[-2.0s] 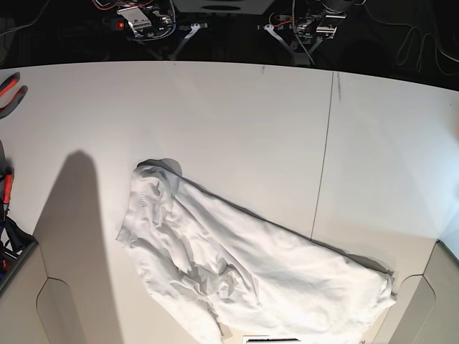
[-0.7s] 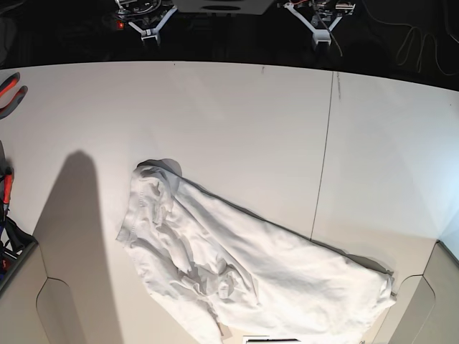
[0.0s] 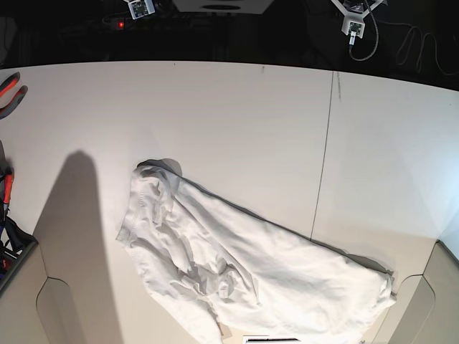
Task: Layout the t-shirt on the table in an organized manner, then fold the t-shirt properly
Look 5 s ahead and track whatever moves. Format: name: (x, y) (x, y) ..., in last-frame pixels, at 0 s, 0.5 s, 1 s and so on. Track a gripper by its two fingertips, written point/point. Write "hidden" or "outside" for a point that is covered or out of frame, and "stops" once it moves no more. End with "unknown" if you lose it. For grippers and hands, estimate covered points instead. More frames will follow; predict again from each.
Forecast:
white t-shirt: (250, 268) (250, 268) (250, 268) (250, 268) (250, 268) (250, 268) (250, 268) (250, 268) (250, 267) (244, 256) (234, 239)
robot's left gripper: (330, 13)/(330, 13) (345, 56)/(344, 56) (362, 132)/(361, 132) (362, 145)/(361, 144) (359, 186)/(358, 186) (364, 208)/(363, 208) (369, 211)/(357, 206) (369, 211)/(357, 206) (370, 212)/(357, 208) (375, 218)/(362, 215) (375, 219)/(362, 215)
robot's right gripper: (163, 0)/(163, 0) (166, 36)/(166, 36) (143, 122)/(143, 122) (139, 159)/(139, 159) (132, 206)/(132, 206) (160, 244)/(136, 250) (188, 243)/(165, 249) (161, 247)/(147, 247) (183, 254)/(182, 254) (218, 216)/(217, 216) (189, 127)/(188, 128)

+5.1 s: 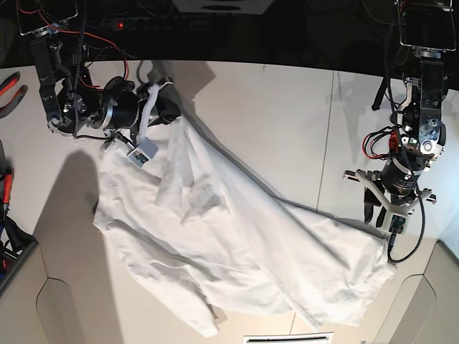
white t-shirt: (232, 235) (221, 225) (219, 221) (217, 221) (217, 221) (217, 221) (217, 221) (217, 221) (217, 221) (217, 221) (218, 215)
robot's left gripper: (375, 219)/(362, 215) (375, 219)/(362, 215) (376, 228)/(363, 224) (381, 240)/(368, 237) (381, 253)/(370, 253) (389, 258)/(378, 259) (402, 258)/(391, 258) (393, 254)/(382, 254) stops
robot's right gripper: (174, 119)/(174, 120) (136, 136)/(130, 140) (163, 193)/(154, 198) (267, 234)/(265, 235) (255, 206)/(255, 207) (232, 156)/(232, 156) (239, 185)/(239, 185) (265, 205)/(265, 206) (260, 162)/(260, 162) (242, 174)/(242, 174) (232, 207)/(232, 207)

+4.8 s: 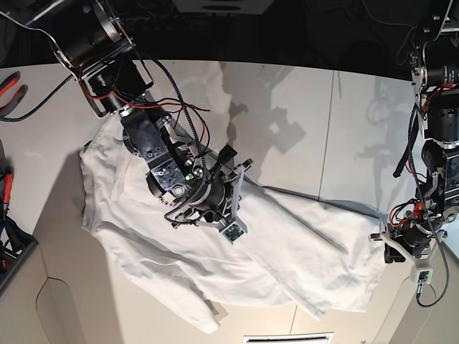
white t-shirt: (217, 221) (218, 206) (213, 192) (195, 193) (194, 192) (194, 192) (194, 192) (194, 193) stops
robot's left gripper: (394, 254)/(383, 254) (392, 257)/(381, 257) (396, 255)/(380, 255) (378, 234)/(362, 235) (346, 256)/(330, 256) (339, 237)/(323, 237) (319, 237)/(314, 237) (315, 255)/(313, 255) (326, 254)/(325, 253) (319, 183)/(318, 181) (298, 172)/(297, 171)
robot's right gripper: (232, 216)/(231, 216) (233, 173)/(233, 173) (199, 143)/(199, 143) (166, 148)/(166, 148) (167, 150)/(167, 151) (167, 150)/(167, 150) (167, 150)/(167, 150) (165, 167)/(164, 168) (119, 235)/(114, 236) (113, 215)/(109, 216) (88, 167)/(82, 168)

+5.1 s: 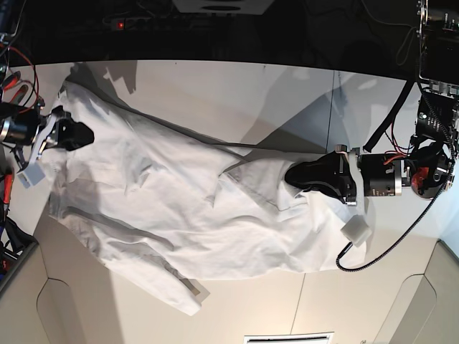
white t-shirt: (192, 196) (192, 196) (192, 196) (192, 196) (192, 196) (193, 198) (194, 204) (210, 213) (226, 221) (233, 220) (237, 218)
robot's left gripper: (294, 172)/(293, 171) (292, 173)/(291, 172) (292, 173)/(291, 172) (292, 173)/(291, 172) (293, 173)/(292, 172) (293, 173)/(292, 172) (310, 189)/(309, 188) (382, 257)/(381, 257) (403, 249)/(401, 249) (408, 213)/(406, 213) (430, 213)/(415, 210)
robot's right gripper: (90, 145)/(82, 147) (68, 98)/(57, 103) (56, 92)/(42, 107) (67, 80)/(60, 100) (67, 90)/(62, 109) (65, 85)/(63, 91) (57, 133)/(57, 134) (79, 206)/(79, 206) (68, 203)/(67, 203) (61, 200)/(61, 200) (62, 198)/(61, 198)

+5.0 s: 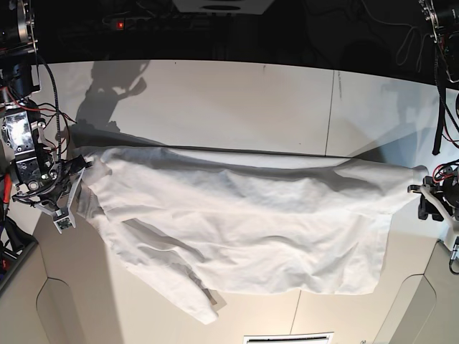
white t-shirt: (237, 218) (237, 218) (237, 218) (237, 219) (235, 223) (233, 221) (231, 219) (229, 219) (231, 217) (240, 204) (252, 173)
robot's left gripper: (430, 213)/(415, 210) (453, 223)/(437, 223) (374, 237)/(374, 237) (370, 199)/(369, 199) (381, 200)/(380, 200) (378, 207)/(378, 207) (354, 219)/(354, 219) (348, 203)/(348, 202) (350, 183)/(349, 183) (371, 161)/(370, 161) (375, 142)/(374, 142)
robot's right gripper: (62, 198)/(61, 198) (60, 211)/(60, 211) (143, 229)/(143, 229) (169, 186)/(168, 186) (142, 179)/(142, 180) (154, 201)/(154, 201) (143, 204)/(142, 204) (139, 187)/(139, 187) (138, 178)/(137, 178) (157, 155)/(157, 155) (175, 111)/(175, 112)

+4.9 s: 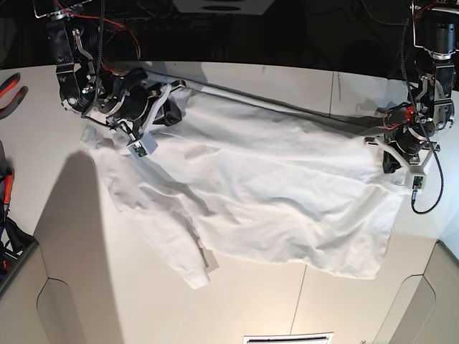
white t-shirt: (251, 176) (257, 159) (250, 159) stops
robot's left gripper: (373, 146)/(372, 146) (395, 116)/(394, 116) (396, 145)/(394, 144) (409, 169)/(400, 167) (424, 197)/(409, 196) (420, 196)/(405, 195) (420, 196)/(405, 194) (423, 212)/(410, 217) (431, 226)/(421, 233) (434, 206)/(420, 217) (426, 200)/(416, 215)
robot's right gripper: (175, 115)/(175, 116) (170, 114)/(169, 115) (164, 128)/(164, 128) (172, 158)/(166, 162) (140, 232)/(122, 239) (117, 229)/(102, 229) (143, 215)/(129, 214) (137, 212)/(136, 212) (138, 210)/(136, 210) stops

